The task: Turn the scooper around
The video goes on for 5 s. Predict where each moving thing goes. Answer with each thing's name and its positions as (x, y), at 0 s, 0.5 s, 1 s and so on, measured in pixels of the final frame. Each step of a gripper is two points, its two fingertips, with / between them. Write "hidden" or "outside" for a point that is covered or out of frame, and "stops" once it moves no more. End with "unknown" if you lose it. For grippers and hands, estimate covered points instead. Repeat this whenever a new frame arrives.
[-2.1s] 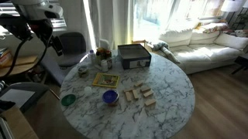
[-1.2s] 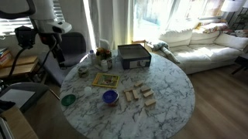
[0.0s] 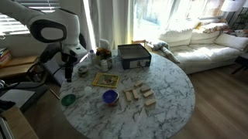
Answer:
translucent white plastic scoop: (88, 91) (88, 91) (88, 91) (88, 91) (89, 91) (93, 88) (94, 90) (95, 92) (93, 91) (92, 91) (90, 92)
gripper: (70, 82)/(71, 73) (76, 88)/(80, 78) (81, 91)/(86, 82) (84, 94)/(90, 86) (87, 93)/(90, 89) (91, 89)/(94, 84) (93, 91)/(96, 86) (93, 93)/(96, 89) (90, 93)/(95, 86) (88, 92)/(96, 84) (84, 96)/(93, 88)

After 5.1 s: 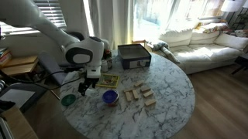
translucent white plastic scoop: (90, 92) (90, 93) (90, 94) (90, 93) (91, 92) (92, 90) (94, 89) (95, 90) (94, 91) stops
gripper: (84, 96)/(93, 88) (83, 97)/(94, 90) (85, 98)/(95, 93) (83, 98)/(91, 95) (86, 94)/(88, 94) (89, 91)/(89, 91) (92, 90)/(93, 90) (92, 91)/(94, 90) (89, 90)/(95, 85) (87, 85)/(93, 78) (85, 82)/(87, 73)

